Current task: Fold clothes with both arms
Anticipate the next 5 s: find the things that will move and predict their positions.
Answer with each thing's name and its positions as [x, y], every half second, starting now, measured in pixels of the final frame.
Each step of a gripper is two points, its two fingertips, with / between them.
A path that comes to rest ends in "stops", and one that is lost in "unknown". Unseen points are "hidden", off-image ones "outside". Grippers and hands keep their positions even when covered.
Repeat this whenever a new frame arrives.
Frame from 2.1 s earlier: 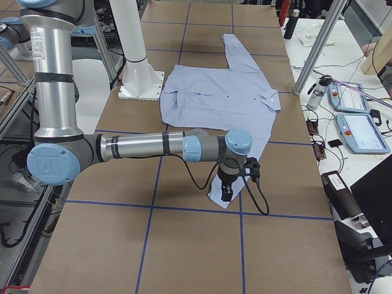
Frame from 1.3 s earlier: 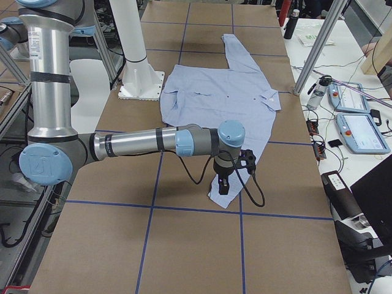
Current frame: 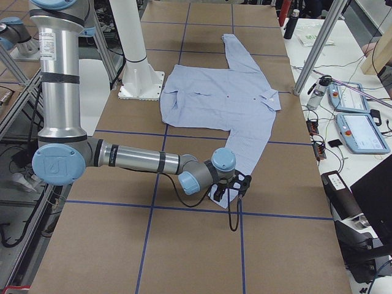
light blue shirt: [227, 106] [227, 106] [227, 106] [227, 106] [227, 106] [226, 106] [226, 105] [225, 102] [224, 99] [223, 97] [222, 96]
robot's right gripper: [228, 180]/[221, 197] [221, 181]/[210, 195] [218, 185]/[206, 199] [216, 188]/[206, 200] [217, 189]/[207, 201] [215, 192]/[209, 199] [214, 188]/[214, 189] [234, 154]/[234, 154] [249, 106]/[249, 107] [249, 81]/[248, 82] [247, 70]/[247, 71]

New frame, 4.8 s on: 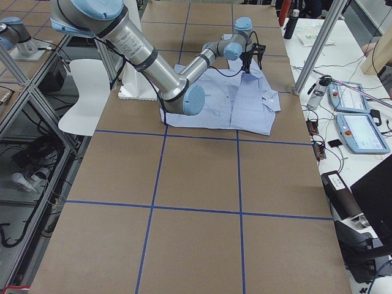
robot's left gripper: outside/[228, 0] outside/[228, 0] outside/[228, 0] outside/[229, 4] [234, 15]/[233, 19] [234, 27]/[234, 30] [231, 33]/[231, 35] [231, 34]/[231, 36] stops
robot's right gripper: [248, 73]/[248, 74] [247, 69]/[247, 69] [248, 61]/[245, 69] [248, 58]/[242, 69] [245, 79]/[240, 91] [243, 88]/[238, 100] [243, 91]/[238, 103] stops

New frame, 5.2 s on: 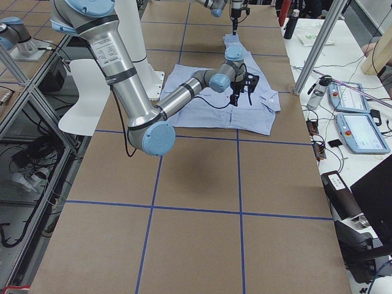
robot's left gripper: [235, 35]/[235, 35] [244, 39]/[244, 39] [245, 60]/[245, 60] [247, 74]/[247, 74] [245, 81]/[245, 81] [241, 87]/[241, 87] [235, 91]/[235, 91] [232, 93]/[235, 93] [230, 85]/[239, 84] [223, 65]/[230, 64] [225, 51]/[231, 49]
robot's right gripper: [242, 94]/[236, 106] [244, 104]/[239, 116] [246, 113]/[243, 126] [245, 116]/[242, 130] [245, 117]/[241, 131] [243, 120]/[240, 134] [243, 120]/[240, 135] [243, 120]/[240, 134] [235, 107]/[230, 120] [212, 96]/[205, 107] [187, 102]/[177, 111]

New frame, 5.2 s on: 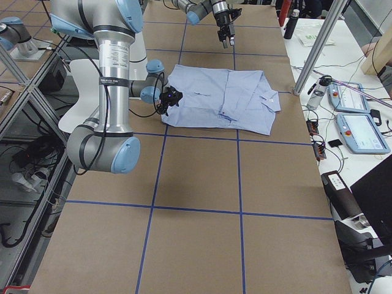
robot's left gripper: [226, 49]/[232, 47] [227, 47]/[232, 44] [226, 46]/[232, 44] [226, 46]/[232, 44] [217, 46]/[223, 44] [198, 50]/[202, 52] [182, 58]/[186, 61] [176, 61]/[179, 65] [172, 65]/[175, 69] [170, 67]/[172, 70] [172, 68]/[173, 69]
robot's right gripper: [179, 106]/[169, 115] [173, 113]/[163, 123] [171, 115]/[161, 124] [169, 118]/[165, 122] [164, 118]/[163, 118] stops

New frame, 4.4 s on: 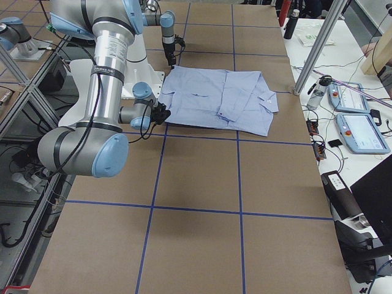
light blue shirt: [218, 100] [218, 100] [218, 100] [218, 100] [217, 99] [216, 99] [216, 97] [223, 97] [231, 98] [239, 98] [240, 99]
robot's left gripper: [170, 66]/[173, 70] [172, 68]/[172, 69] [173, 66]/[175, 69] [174, 67]/[176, 69] [175, 67]/[175, 67] [174, 56]/[174, 56] [178, 53]/[178, 53] [203, 51]/[203, 51] [226, 50]/[226, 50] [243, 53]/[243, 53] [252, 61]/[252, 61]
robot's right gripper: [161, 119]/[161, 119] [161, 119]/[161, 119] [161, 119]/[161, 119] [161, 119]/[161, 119] [161, 118]/[161, 119] [163, 116]/[162, 116] [167, 108]/[167, 108] [177, 103]/[177, 104] [202, 103]/[202, 103] [226, 109]/[226, 109] [240, 117]/[240, 117]

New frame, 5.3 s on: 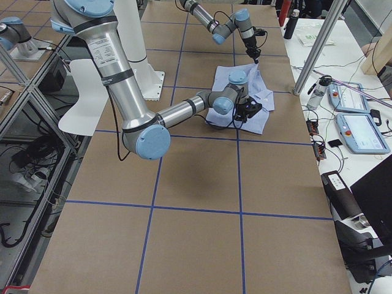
light blue shirt: [241, 100] [241, 100] [241, 101] [241, 101] [241, 101] [241, 101] [241, 101] [237, 102] [219, 104] [202, 106] [192, 108]
robot's left gripper: [257, 64]/[258, 64] [260, 66]/[260, 66] [259, 63]/[265, 64] [258, 57]/[265, 57] [258, 56]/[264, 56] [258, 55]/[264, 55] [257, 54]/[263, 54] [257, 54]/[263, 54] [257, 54]/[263, 53] [249, 54]/[255, 54] [231, 57]/[236, 57]
robot's right gripper: [246, 123]/[246, 123] [252, 126]/[252, 126] [260, 114]/[252, 122] [247, 109]/[236, 119] [223, 113]/[211, 122] [213, 117]/[202, 126] [215, 118]/[206, 126] [212, 123]/[211, 124] [196, 114]/[196, 115] [156, 105]/[156, 105] [148, 101]/[143, 105]

